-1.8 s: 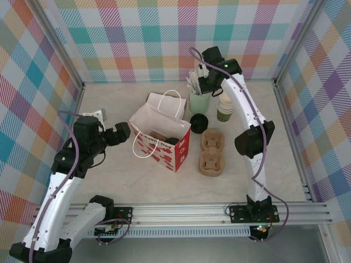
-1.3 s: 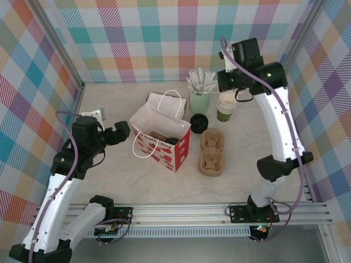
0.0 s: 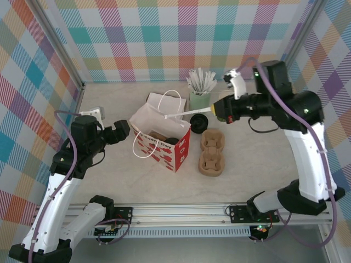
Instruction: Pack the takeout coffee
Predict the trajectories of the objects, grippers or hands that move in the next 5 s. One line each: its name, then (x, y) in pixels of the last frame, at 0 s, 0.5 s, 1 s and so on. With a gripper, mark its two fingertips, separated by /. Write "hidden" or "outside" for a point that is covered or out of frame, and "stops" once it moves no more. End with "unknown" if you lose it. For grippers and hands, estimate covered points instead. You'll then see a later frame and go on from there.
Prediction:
white paper-wrapped straw: (190, 112) (159, 118) (152, 130) (170, 136) (170, 136) (174, 139) (184, 144) (189, 145) stops
red and white paper bag: (162, 136) (162, 136) (162, 136) (162, 136) (162, 136) (166, 137) (177, 141) (183, 142) stops
black-lidded coffee cup in carrier: (166, 142) (166, 142) (166, 142) (166, 142) (166, 142) (170, 144) (180, 147) (184, 147) stops
robot's left gripper: (106, 129)/(125, 124) (109, 128)/(127, 122) (110, 129)/(128, 121) (121, 126)/(136, 116) (121, 126)/(136, 116) (119, 127)/(134, 117) (118, 127)/(134, 118) (119, 122)/(134, 112) (129, 120)/(139, 111) (136, 118)/(144, 111) (139, 118)/(144, 114)
robot's right gripper: (212, 108)/(212, 108) (173, 109)/(174, 109) (156, 119)/(159, 116) (167, 112)/(179, 102) (174, 122)/(186, 111) (179, 120)/(179, 120) (202, 125)/(202, 124) (199, 127)/(209, 122) (214, 126)/(230, 119) stops

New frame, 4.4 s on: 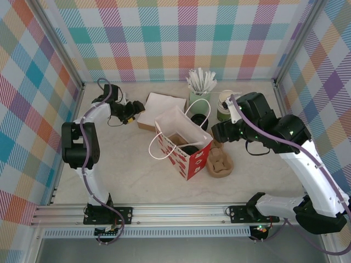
white paper napkin: (162, 111) (162, 111) (162, 111) (162, 111) (162, 110) (163, 110) (146, 99) (139, 97) (140, 93) (144, 88) (156, 94)
robot's left gripper: (135, 118)/(144, 111) (138, 119)/(144, 114) (140, 115)/(144, 111) (142, 118)/(146, 114) (144, 117)/(145, 116) (144, 111)/(144, 111) (139, 80)/(139, 80) (134, 67)/(134, 67) (133, 66)/(133, 66) (133, 65)/(133, 65) (109, 70)/(117, 67)
robot's right gripper: (215, 129)/(232, 122) (215, 128)/(232, 121) (215, 128)/(231, 122) (214, 128)/(231, 122) (214, 129)/(231, 122) (212, 125)/(228, 118) (176, 101)/(191, 86) (151, 98)/(159, 78) (146, 97)/(151, 75) (147, 88)/(147, 87) (164, 71)/(165, 70)

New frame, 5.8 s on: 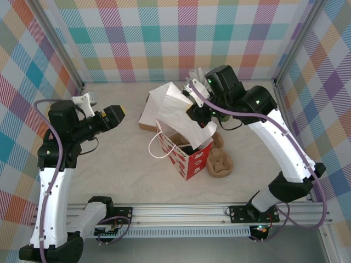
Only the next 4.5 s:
white paper napkin: (185, 116) (184, 129) (182, 135) stops
robot's left gripper: (114, 114)/(124, 109) (114, 114)/(124, 109) (114, 114)/(125, 110) (115, 116)/(125, 112) (115, 116)/(125, 112) (111, 123)/(125, 117) (99, 133)/(117, 123) (97, 140)/(116, 132) (99, 138)/(118, 132) (110, 135)/(128, 132)
robot's right gripper: (188, 112)/(188, 112) (184, 130)/(185, 130) (180, 139)/(180, 138) (180, 145)/(182, 142) (177, 141)/(187, 131) (186, 128)/(201, 114) (232, 125)/(255, 122) (240, 137)/(260, 139) (232, 128)/(250, 129) (230, 127)/(248, 127)

